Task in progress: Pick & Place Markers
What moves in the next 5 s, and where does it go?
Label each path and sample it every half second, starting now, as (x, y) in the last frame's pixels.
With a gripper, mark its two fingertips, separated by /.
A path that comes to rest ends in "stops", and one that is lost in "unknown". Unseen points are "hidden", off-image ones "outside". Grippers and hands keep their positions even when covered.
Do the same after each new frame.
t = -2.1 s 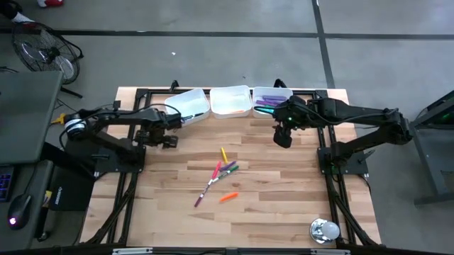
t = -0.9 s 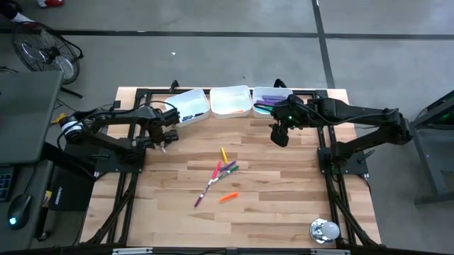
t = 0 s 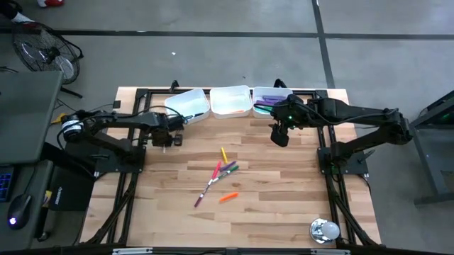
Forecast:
white marker with red cap: (165, 140) (182, 163) (198, 190) (200, 198) (200, 199) (200, 200) (200, 200) (201, 200) (201, 199) (201, 199) (201, 191)
white marker with magenta cap: (204, 193) (204, 194) (205, 195) (208, 198) (210, 199) hidden hidden hidden hidden hidden (211, 200)
white marker with green cap: (225, 174) (225, 175) (227, 176) (231, 180) (234, 182) stops
robot's left gripper: (163, 151)/(165, 151) (180, 166)/(182, 167) (181, 170)/(183, 172) (190, 177)/(194, 185) (191, 196)/(197, 205) (196, 199)/(200, 207) (196, 196)/(200, 203) (196, 193)/(200, 200) (196, 194)/(198, 198) (197, 194)/(198, 195) (200, 187)/(200, 188)
robot's right gripper: (269, 126)/(273, 116) (269, 126)/(273, 116) (269, 126)/(273, 116) (269, 128)/(272, 119) (269, 129)/(272, 120) (269, 133)/(271, 123) stops

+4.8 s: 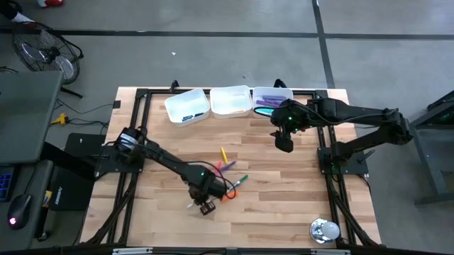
white marker with red cap: (201, 198) (200, 181) (201, 159) (194, 125) (189, 108) (187, 107) (185, 108) (186, 110) (184, 105) stops
pink highlighter: (216, 170) hidden (216, 159) stops
robot's left gripper: (198, 191)/(199, 191) (200, 178)/(200, 179) (198, 158)/(198, 159) (191, 124)/(191, 124) (188, 105)/(189, 106) (184, 105)/(184, 105) (183, 107)/(184, 108) (181, 108)/(182, 110) (181, 105)/(183, 107) (185, 126)/(187, 128) (197, 153)/(200, 154)

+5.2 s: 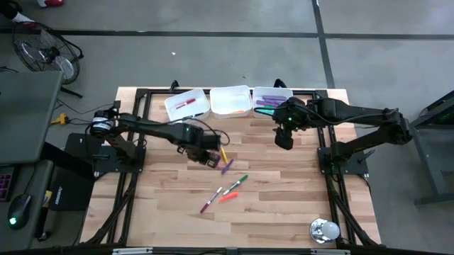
white marker with magenta cap: (211, 200) (211, 200) (211, 200) (211, 200) (211, 200) (203, 193) (194, 184) (185, 176) (177, 171) (174, 170) (172, 170)
robot's left gripper: (201, 161)/(205, 162) (202, 183)/(204, 185) (208, 194)/(211, 196) (213, 195)/(216, 198) (211, 192)/(213, 195) (211, 198)/(213, 201) (210, 198)/(212, 201) (199, 183)/(202, 186) (187, 170)/(195, 178) (171, 165)/(179, 172) (163, 162)/(171, 169)
robot's right gripper: (273, 130)/(277, 121) (274, 131)/(277, 121) (274, 132)/(277, 122) (274, 133)/(277, 123) (274, 133)/(278, 124) (274, 134)/(277, 124) (275, 135)/(278, 125) (277, 135)/(280, 126) (279, 141)/(281, 131) stops

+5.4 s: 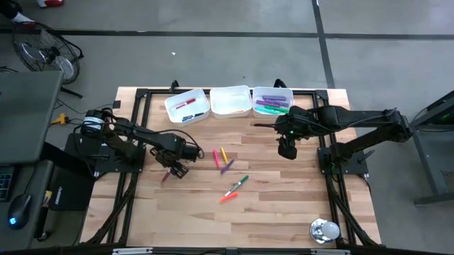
white marker with magenta cap: (171, 169) (173, 170) (176, 170) (179, 167) (181, 165) (185, 150) (191, 117) (184, 108) stops
robot's left gripper: (165, 165)/(172, 172) (171, 168)/(176, 172) (171, 169)/(175, 172) (173, 170)/(174, 171) (175, 170)/(176, 170) (187, 157)/(188, 158) (191, 117)/(192, 118) (183, 107)/(184, 108) (185, 109)/(185, 110) (183, 107)/(185, 111) (181, 101)/(184, 105)
robot's right gripper: (277, 140)/(280, 130) (277, 140)/(280, 130) (277, 140)/(280, 130) (277, 140)/(280, 130) (277, 140)/(280, 130) (276, 138)/(279, 128) (275, 136)/(278, 126) (274, 131)/(278, 121) stops

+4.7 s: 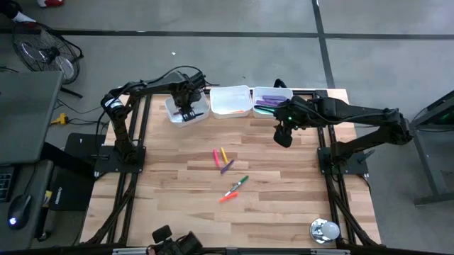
robot's left gripper: (181, 107)/(183, 111) (179, 100)/(182, 104) (170, 124)/(174, 127) (171, 149)/(174, 153) (173, 164)/(175, 169) (172, 166)/(174, 171) stops
robot's right gripper: (274, 127)/(279, 118) (274, 128)/(278, 119) (274, 129)/(278, 120) (268, 145)/(269, 135) (255, 176)/(252, 166) (244, 189)/(240, 180) (237, 185)/(233, 176) (239, 187)/(234, 179) (240, 190)/(235, 182) (242, 194)/(236, 186) (243, 194)/(240, 189)

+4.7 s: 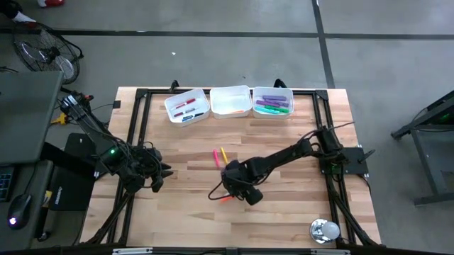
white marker with green cap: (236, 186) (236, 186) hidden hidden (228, 165) (216, 149) (209, 139) stops
robot's left gripper: (171, 167)/(173, 172) (171, 167)/(173, 172) (171, 167)/(173, 172) (173, 165)/(175, 170) (176, 155)/(178, 160) (186, 145)/(188, 151) (200, 137)/(203, 143) (206, 136)/(208, 141) (206, 133)/(207, 138) (206, 132)/(208, 138) (212, 132)/(213, 135)
robot's right gripper: (243, 195)/(238, 187) (243, 192)/(241, 189) (243, 189)/(243, 188) (239, 181)/(239, 180) (232, 165)/(232, 164) (218, 152)/(218, 151) (209, 141)/(210, 139) stops

